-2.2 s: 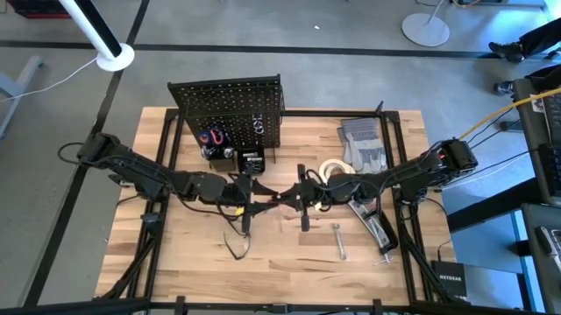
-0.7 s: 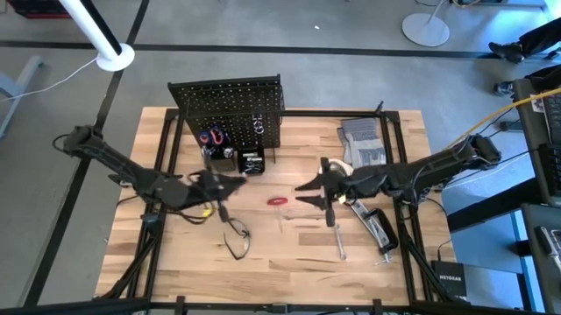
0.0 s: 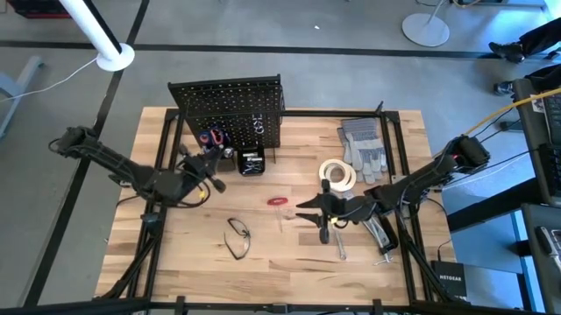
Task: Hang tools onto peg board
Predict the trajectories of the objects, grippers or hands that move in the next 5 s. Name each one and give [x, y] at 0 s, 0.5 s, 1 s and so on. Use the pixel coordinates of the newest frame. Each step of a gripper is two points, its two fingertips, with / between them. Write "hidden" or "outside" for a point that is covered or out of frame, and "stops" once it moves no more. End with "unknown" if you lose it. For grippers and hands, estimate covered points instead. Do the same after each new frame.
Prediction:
robot's left gripper: [223, 149]/[223, 149] [229, 138]/[229, 138] [228, 139]/[228, 139] [227, 139]/[227, 139] [225, 138]/[228, 140] [224, 143]/[230, 150] [229, 172]/[232, 181] [237, 197]/[239, 205] [247, 208]/[248, 217] stops
robot's right gripper: [296, 214]/[296, 207] [296, 214]/[296, 207] [296, 214]/[296, 207] [296, 215]/[296, 207] [296, 215]/[296, 208] [296, 215]/[296, 208] [296, 215]/[296, 208] [296, 218]/[296, 211] [313, 230]/[315, 216] [360, 238]/[367, 229] [377, 241]/[384, 232]

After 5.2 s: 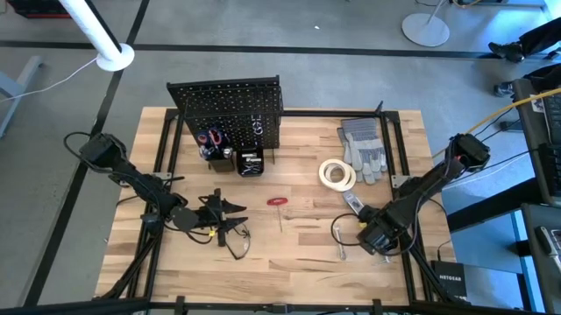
black C-clamp: [383, 234] [380, 232] [376, 230] [373, 227] [343, 222] [319, 223] [303, 223] [296, 220] [290, 211] [281, 194] [273, 177]
silver spirit level: [366, 220] [363, 221] [359, 222] [355, 222] stops
robot's left gripper: [247, 210]/[248, 218] [247, 210]/[248, 218] [247, 210]/[248, 218] [247, 210]/[248, 218] [251, 209]/[252, 217] [272, 206]/[273, 215] [285, 220]/[284, 230] [286, 214]/[286, 224] [285, 214]/[285, 218] [274, 208]/[274, 211] [255, 175]/[255, 179]
robot's right gripper: [375, 240]/[382, 232] [375, 237]/[378, 234] [374, 232]/[376, 231] [370, 230]/[372, 228] [349, 223]/[350, 220] [318, 226]/[318, 224] [303, 225]/[303, 222] [298, 225]/[298, 222] [296, 224]/[296, 219] [310, 227]/[309, 217] [307, 229]/[308, 220]

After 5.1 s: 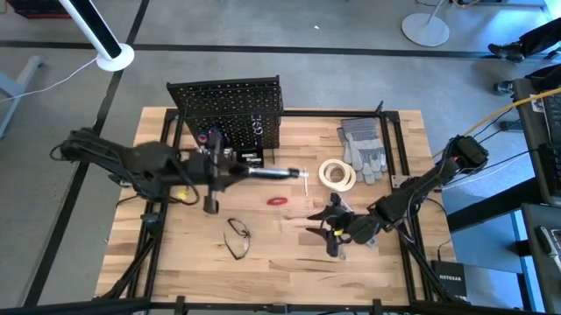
black C-clamp: [271, 174] [250, 92] [246, 84] [243, 93] [238, 101] [237, 108] [240, 113] [242, 118] stops
robot's left gripper: [251, 167]/[251, 171] [221, 88]/[223, 92] [231, 79]/[233, 82] [217, 90]/[219, 93] [224, 101]/[226, 104] [225, 101]/[228, 109] [216, 87]/[223, 96] [215, 84]/[222, 97] [213, 112]/[215, 129] [238, 192]/[236, 206] [253, 211]/[253, 224]
robot's right gripper: [306, 229]/[307, 219] [304, 227]/[306, 218] [304, 229]/[305, 220] [304, 230]/[305, 220] [303, 228]/[305, 219] [303, 229]/[305, 220] [303, 229]/[305, 220] [303, 230]/[305, 220] [304, 240]/[304, 231] [302, 237]/[302, 227] [321, 233]/[325, 217]

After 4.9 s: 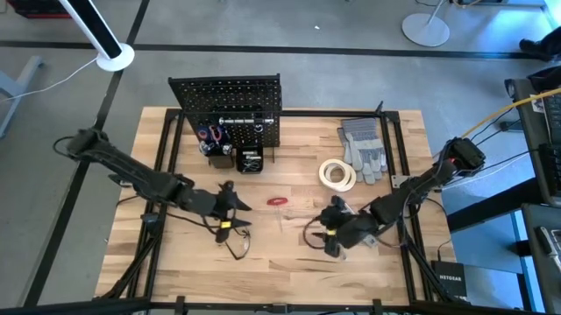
silver spirit level: [354, 221] [354, 221] [353, 222] [352, 223] [341, 220] [326, 217] [319, 216] [315, 214] [311, 214] [305, 215] [299, 216]
robot's left gripper: [251, 210]/[251, 223] [257, 210]/[258, 222] [257, 209]/[258, 221] [259, 207]/[259, 219] [260, 198]/[263, 209] [280, 201]/[283, 208] [284, 207]/[286, 213] [283, 206]/[286, 212] [284, 204]/[287, 210] stops
robot's right gripper: [311, 233]/[314, 220] [357, 233]/[364, 218] [353, 238]/[361, 224] [355, 233]/[360, 225] [351, 227]/[356, 218] [326, 224]/[327, 214] [324, 221]/[325, 210] [319, 219]/[321, 209] [316, 220]/[317, 209] [311, 217]/[313, 207] [311, 224]/[314, 206]

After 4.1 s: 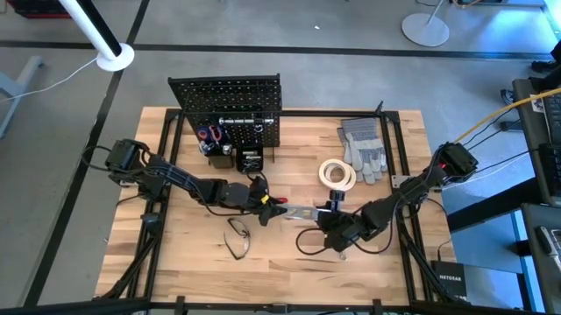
silver spirit level: [310, 214] [304, 215] [298, 217] [293, 216] [294, 208] [292, 211] [284, 212] [281, 215] [285, 219] [287, 222] [287, 223]
robot's left gripper: [284, 204]/[287, 210] [285, 205]/[286, 208] [285, 206]/[285, 208] [270, 214]/[270, 217] [273, 207]/[273, 209] [273, 208]/[273, 211] [270, 206]/[269, 214] [241, 213]/[241, 224] [230, 222]/[230, 232] [232, 224]/[231, 234] [236, 223]/[235, 233]
robot's right gripper: [315, 219]/[317, 209] [311, 217]/[312, 206] [315, 224]/[318, 205] [315, 227]/[317, 208] [308, 226]/[307, 209] [305, 221]/[304, 214] [303, 218]/[303, 214] [303, 220]/[303, 216] [301, 223]/[301, 219] stops

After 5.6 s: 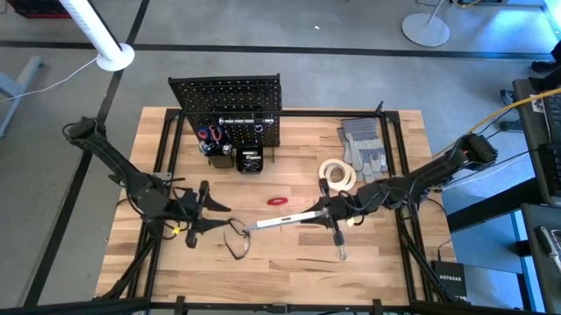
silver spirit level: [287, 220] [271, 171] [263, 147] [255, 122] [246, 98] [241, 100] [237, 101] stops
robot's left gripper: [231, 212]/[229, 222] [222, 183]/[223, 193] [223, 179]/[224, 189] [224, 180]/[225, 190] [224, 180]/[225, 190] [224, 181]/[224, 191] [225, 184]/[226, 194] [228, 191]/[229, 200] [239, 202]/[241, 211] stops
robot's right gripper: [300, 219]/[299, 215] [288, 176]/[288, 171] [274, 97]/[274, 92] [258, 93]/[258, 89] [256, 95]/[257, 89] [259, 97]/[261, 83] [316, 162]/[312, 144] [334, 230]/[333, 215] [343, 250]/[351, 241] [338, 250]/[347, 241] [340, 244]/[343, 241]

